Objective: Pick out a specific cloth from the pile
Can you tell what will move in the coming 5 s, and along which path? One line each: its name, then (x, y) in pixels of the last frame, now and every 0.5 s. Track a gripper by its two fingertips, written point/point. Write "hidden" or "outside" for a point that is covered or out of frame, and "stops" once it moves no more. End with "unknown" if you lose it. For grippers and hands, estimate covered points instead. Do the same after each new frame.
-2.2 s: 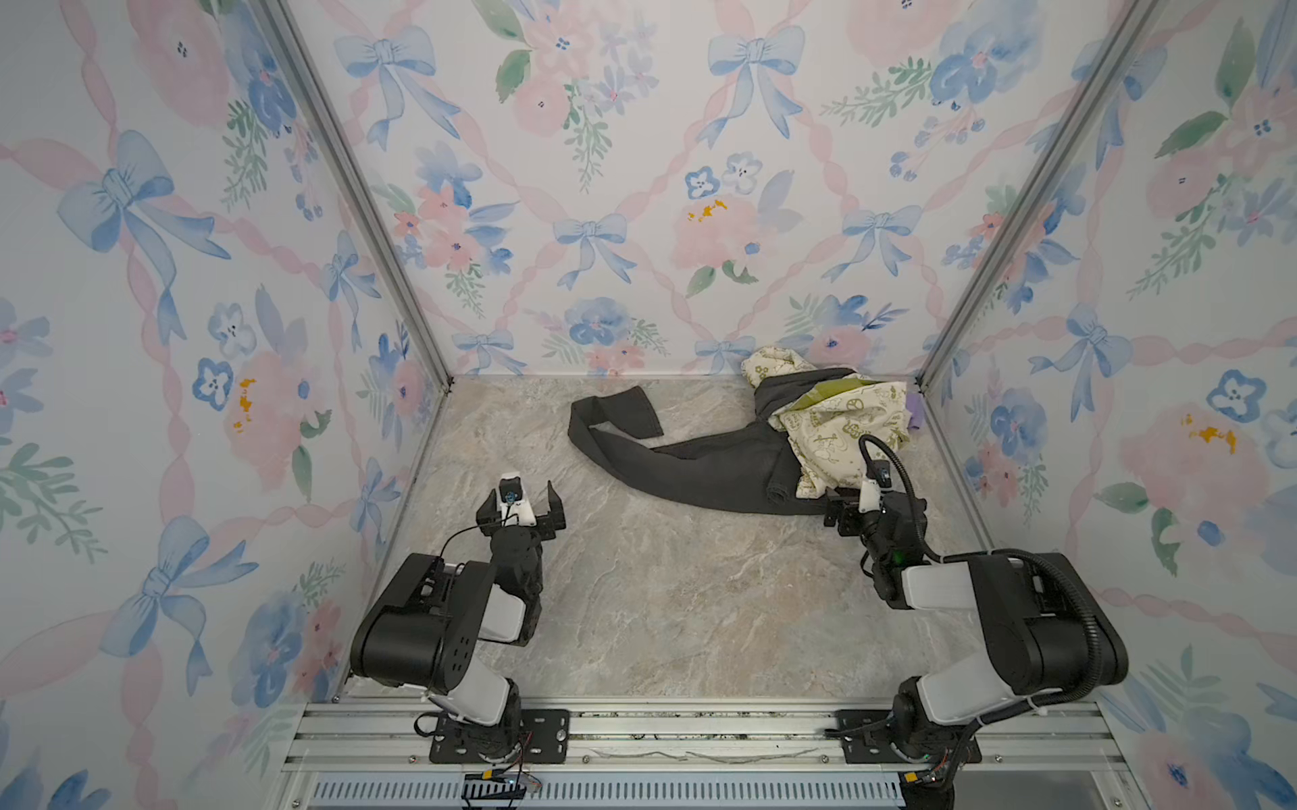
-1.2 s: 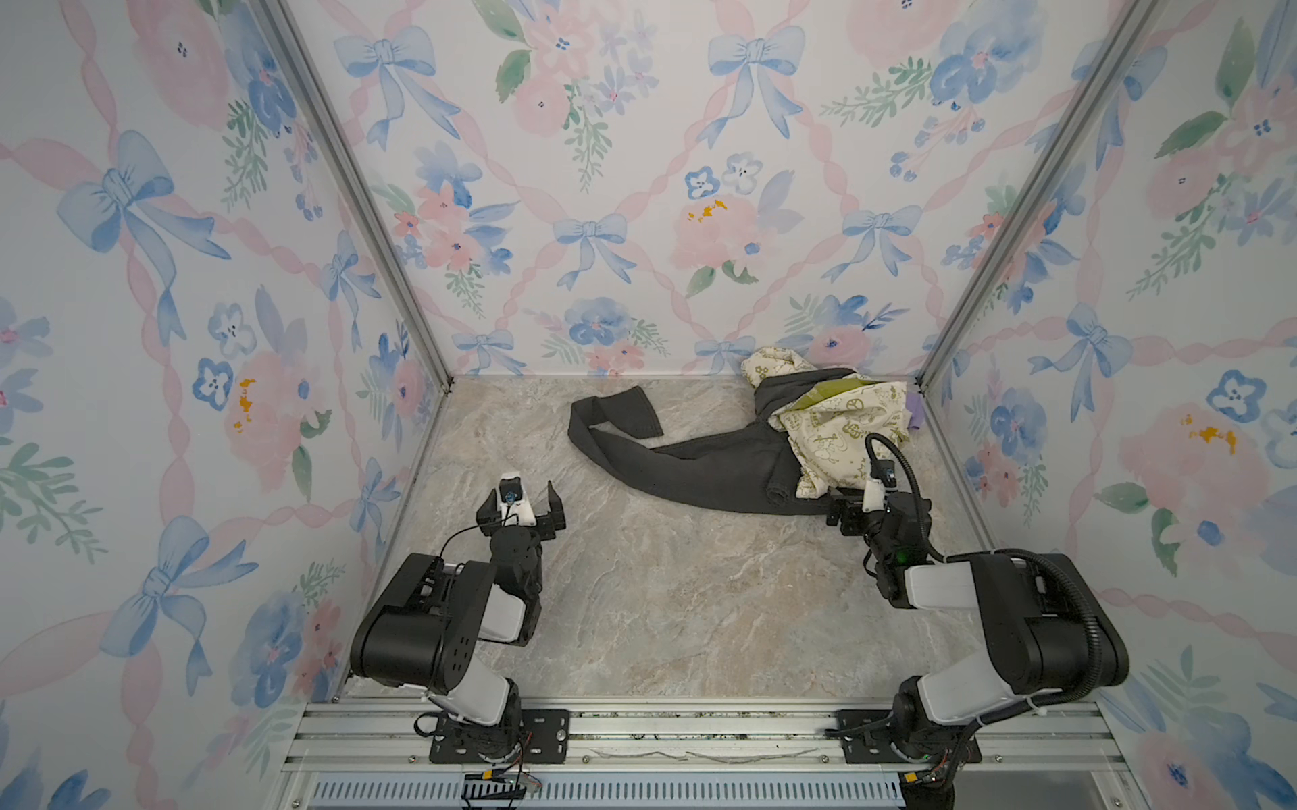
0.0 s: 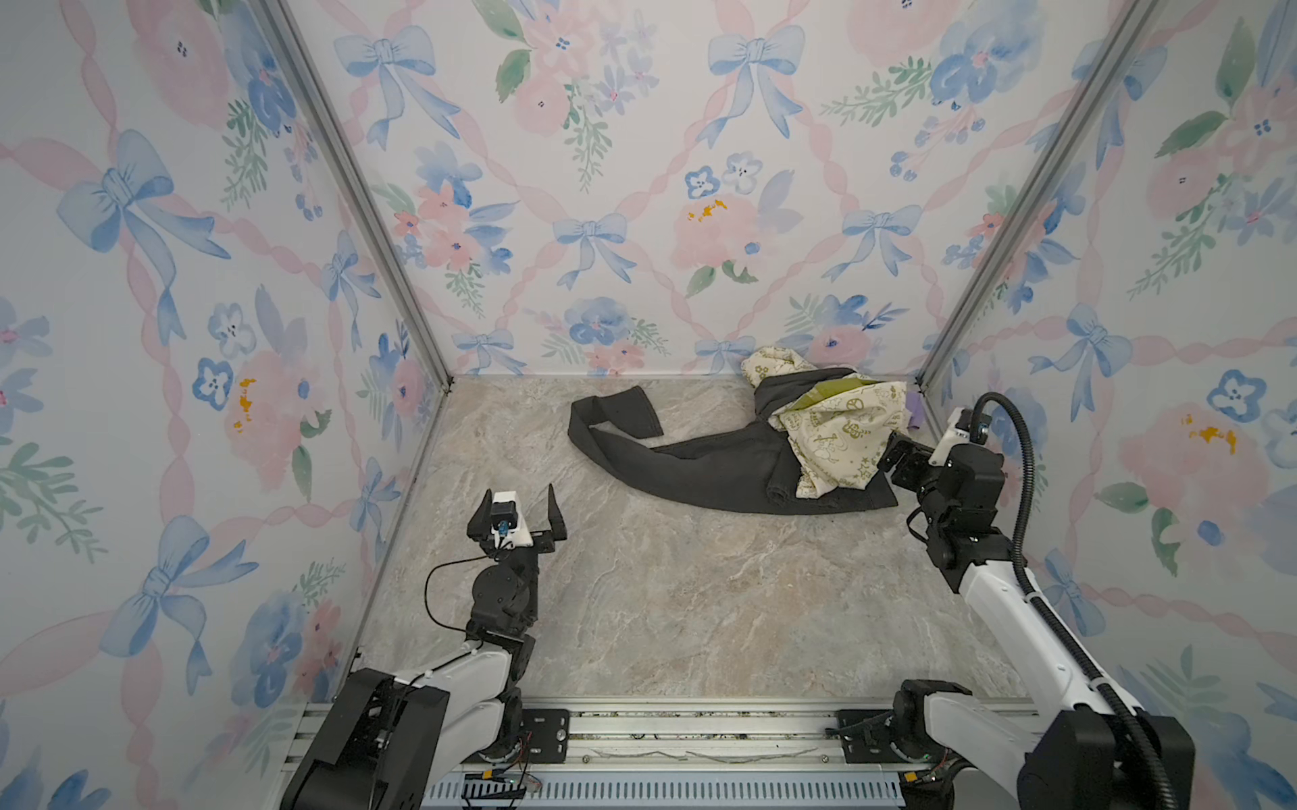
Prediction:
cream and green patterned cloth: (833, 419) (833, 419) (827, 418) (809, 413) (798, 409) (800, 410) (803, 411) (803, 411) (803, 411) (803, 411) (812, 404)
robot's right gripper: (891, 435)/(942, 453) (896, 451)/(938, 478) (875, 447)/(890, 465) (799, 402)/(803, 405) (761, 438)/(800, 433) (880, 395)/(921, 419) (889, 427)/(897, 458) (893, 406)/(892, 430) (886, 413)/(886, 420) (885, 404)/(885, 404) (913, 354)/(913, 354)

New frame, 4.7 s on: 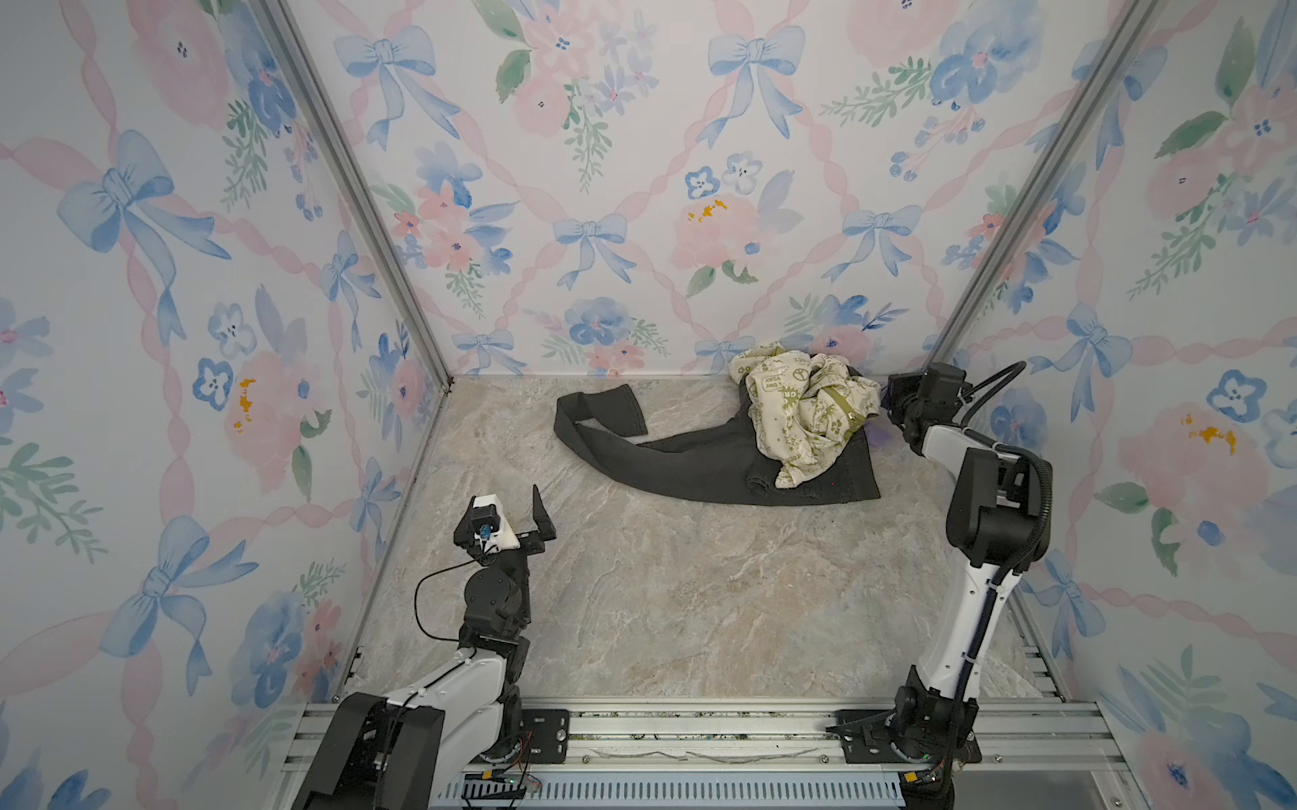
purple cloth: (884, 415) (903, 374) (916, 333) (892, 319) (822, 382) (817, 399) (817, 401) (817, 401) (822, 401) (833, 396) (802, 395)
cream and green patterned cloth: (805, 411) (819, 399) (837, 404) stops
dark grey trousers: (715, 454) (755, 457) stops
robot's right gripper: (896, 380)/(896, 380) (928, 322)/(928, 322) (953, 243)/(953, 243) (875, 216)/(877, 218) (692, 372)/(731, 339) (820, 357)/(867, 356) (904, 393)/(932, 423) (896, 423)/(901, 432) (914, 389)/(914, 389) (900, 329)/(900, 329) (829, 257)/(829, 257)

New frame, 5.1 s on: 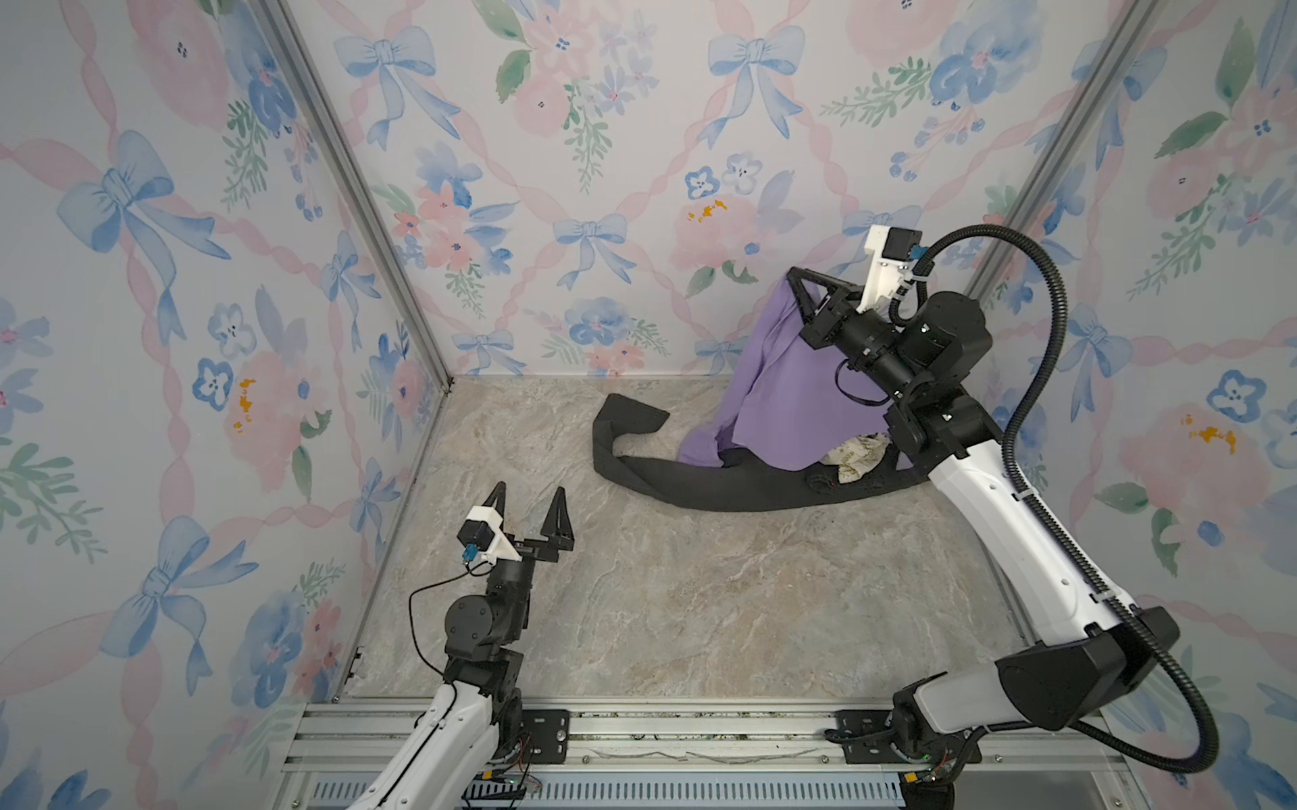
purple cloth: (790, 395) (764, 461) (770, 494) (770, 496) (758, 486) (692, 441) (601, 446) (510, 500) (525, 479) (527, 495) (527, 496)
robot's left gripper: (506, 484)/(559, 489) (601, 469)/(647, 492) (659, 454)/(709, 481) (697, 457)/(740, 493) (718, 455)/(719, 456) (672, 343)/(672, 343) (561, 261)/(562, 261) (442, 241)/(443, 241) (477, 315)/(477, 315) (497, 441)/(497, 441) (480, 496)/(490, 486)
robot's right gripper: (792, 272)/(792, 272) (701, 386)/(701, 386) (715, 444)/(715, 444) (710, 455)/(710, 455) (716, 464)/(728, 453) (763, 462)/(803, 450) (764, 458)/(807, 448) (756, 461)/(797, 452) (754, 465)/(794, 456) (753, 470)/(793, 462) (758, 471)/(799, 467)

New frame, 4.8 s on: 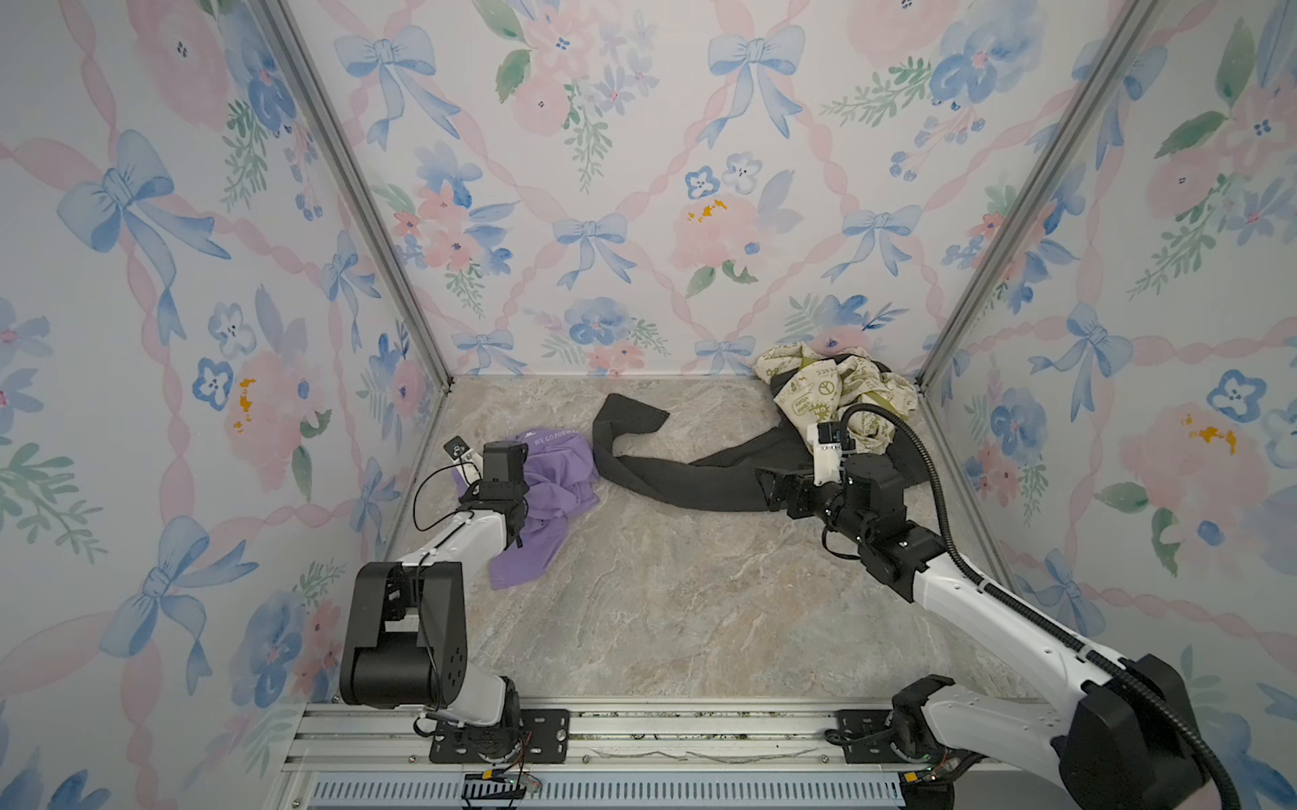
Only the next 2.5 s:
robot's left gripper: (484, 482)/(485, 481) (458, 494)/(492, 456) (450, 476)/(499, 445) (465, 518)/(513, 495) (486, 504)/(535, 491) (492, 494)/(542, 484)
robot's right gripper: (758, 472)/(798, 466) (761, 472)/(802, 468) (784, 469)/(828, 466) (841, 497)/(893, 501) (831, 501)/(878, 501) (833, 484)/(880, 484)

